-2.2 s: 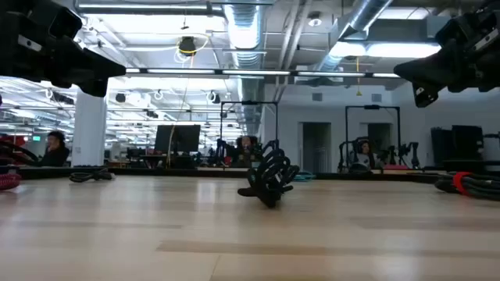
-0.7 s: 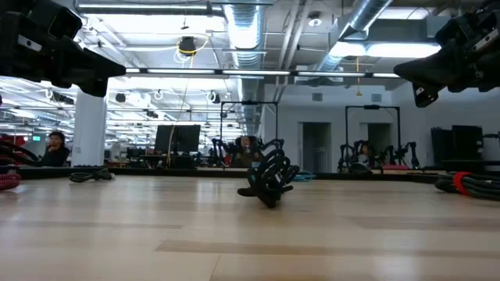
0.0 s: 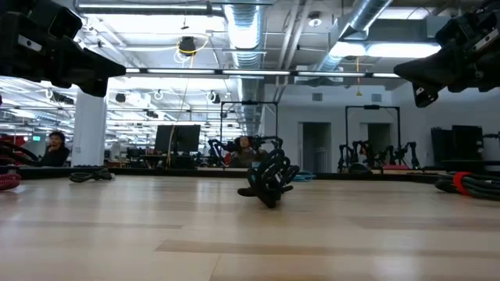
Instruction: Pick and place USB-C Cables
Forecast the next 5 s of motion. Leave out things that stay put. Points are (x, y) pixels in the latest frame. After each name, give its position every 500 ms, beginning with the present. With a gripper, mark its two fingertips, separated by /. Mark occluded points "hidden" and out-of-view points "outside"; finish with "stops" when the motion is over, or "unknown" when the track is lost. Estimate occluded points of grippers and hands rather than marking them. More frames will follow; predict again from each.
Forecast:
robot's left gripper: (123, 72)/(123, 72) (123, 72)/(123, 72) (130, 74)/(130, 74) (131, 64)/(131, 64) (135, 83)/(135, 83) (138, 104)/(139, 105) (145, 111)/(152, 109) (149, 119)/(156, 120) (96, 152)/(104, 155) (91, 158)/(98, 164) (99, 173)/(106, 178)
robot's right gripper: (396, 73)/(394, 75) (396, 73)/(394, 75) (396, 73)/(394, 75) (396, 73)/(394, 75) (395, 53)/(393, 55) (381, 64)/(380, 68) (378, 73)/(376, 85) (377, 93)/(380, 102) stops

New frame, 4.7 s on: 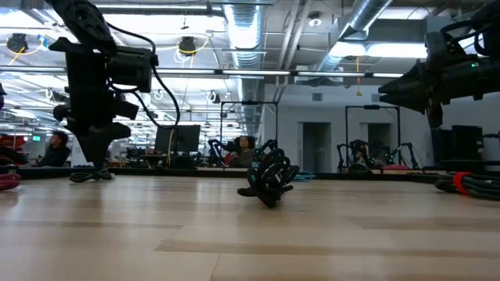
small black bundled USB-C cable: (91, 176) (91, 176) (91, 176) (91, 176) (91, 176) (108, 175) (196, 121) (273, 91) hidden hidden hidden
robot's left gripper: (92, 162)/(99, 167) (96, 179)/(102, 185) (97, 166)/(103, 172) (103, 163)/(110, 168) (90, 173)/(97, 178) (119, 176)/(119, 176) (207, 116)/(207, 116) (281, 89)/(281, 88) outside outside outside
robot's right gripper: (378, 94)/(380, 103) (378, 94)/(380, 103) (378, 94)/(380, 103) (378, 94)/(380, 103) (378, 94)/(380, 103) (378, 95)/(380, 104) (375, 92)/(377, 99) (380, 88)/(380, 95) (393, 94)/(394, 98) (399, 104)/(400, 108) (398, 104)/(400, 107)

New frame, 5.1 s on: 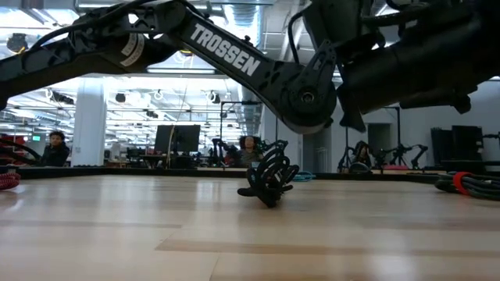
small black bundled USB-C cable: hidden hidden hidden hidden hidden hidden (334, 79) (355, 67) (378, 57) (382, 53) (388, 52)
robot's left gripper: outside outside outside outside outside (453, 112)/(453, 112) (343, 78)/(343, 78) (344, 63)/(345, 63) (379, 61)/(379, 61) (387, 37)/(388, 36) (394, 32)/(395, 31)
robot's right gripper: (398, 104)/(400, 107) (396, 101)/(398, 105) (396, 101)/(398, 105) (397, 78)/(397, 82) (404, 52)/(403, 57) (407, 47)/(406, 53) (405, 47)/(405, 52) (408, 15)/(404, 23) (413, 29)/(409, 39) (454, 3)/(428, 30) outside/(398, 23)

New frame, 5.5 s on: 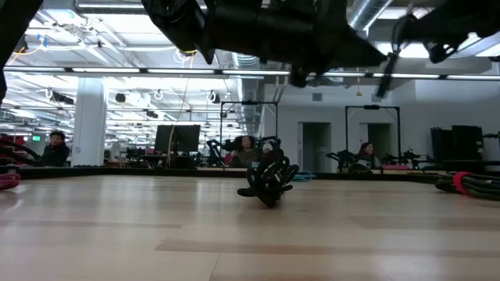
robot's left gripper: (379, 61)/(385, 58) (359, 99)/(374, 95) (347, 110)/(361, 106) (322, 126)/(336, 121) (323, 121)/(337, 118) (295, 137)/(310, 134) (284, 139)/(299, 136) (281, 140)/(296, 139) (226, 116)/(239, 119) (108, 120)/(108, 130) (62, 92)/(53, 98)
robot's right gripper: (408, 31)/(407, 32) (495, 60)/(495, 60) outside outside outside (413, 62)/(410, 63) (387, 116)/(391, 114) (382, 126)/(385, 125) (375, 125)/(378, 125) (294, 111)/(298, 115) (197, 115)/(204, 121)

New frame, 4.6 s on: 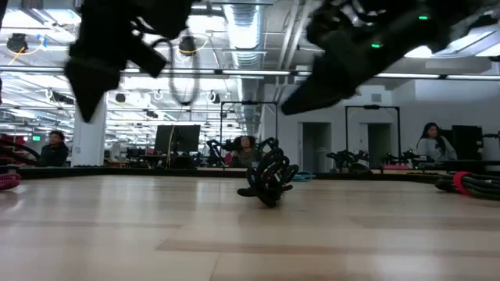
red braided USB-C cable: (7, 182) (7, 182) (7, 182) (7, 182) (7, 182) (15, 185) (40, 191) (62, 196) (62, 195) (61, 194) (88, 193)
robot's left gripper: (90, 109)/(86, 120) (46, 89)/(32, 94) outside outside outside outside outside (14, 95)/(10, 106) (54, 91)/(53, 99) (62, 87)/(62, 94) (63, 87)/(63, 94)
robot's right gripper: (276, 110)/(279, 114) (182, 111)/(190, 118) (95, 97)/(115, 109) (15, 120)/(49, 125) outside (8, 204)/(24, 201) (86, 180)/(91, 179) (117, 179)/(145, 182) (70, 157)/(121, 176) (39, 194)/(98, 207) (53, 150)/(104, 165)

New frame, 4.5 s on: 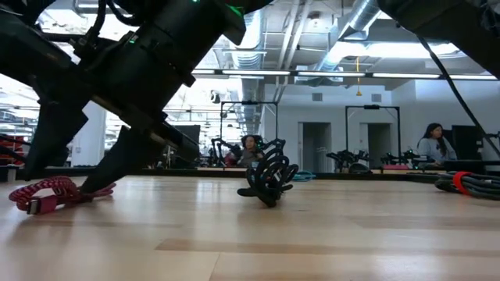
red braided USB-C cable: (61, 194) (88, 193) (114, 192) (139, 191) (141, 148) (242, 46) (358, 40) hidden hidden hidden hidden
robot's left gripper: (62, 87)/(62, 94) (63, 87)/(63, 94) (59, 99)/(60, 107) (60, 99)/(61, 107) (66, 97)/(68, 104) (104, 76)/(106, 77) (151, 68)/(155, 70) (213, 86)/(215, 90) (251, 90)/(252, 89) (255, 85)/(255, 81) (250, 95)/(248, 93)
robot's right gripper: (39, 194)/(98, 207) (53, 150)/(104, 165) (85, 195)/(134, 200) (126, 217)/(137, 215) (135, 147)/(140, 147) (228, 51)/(229, 53) (341, 44)/(341, 46) outside outside outside outside

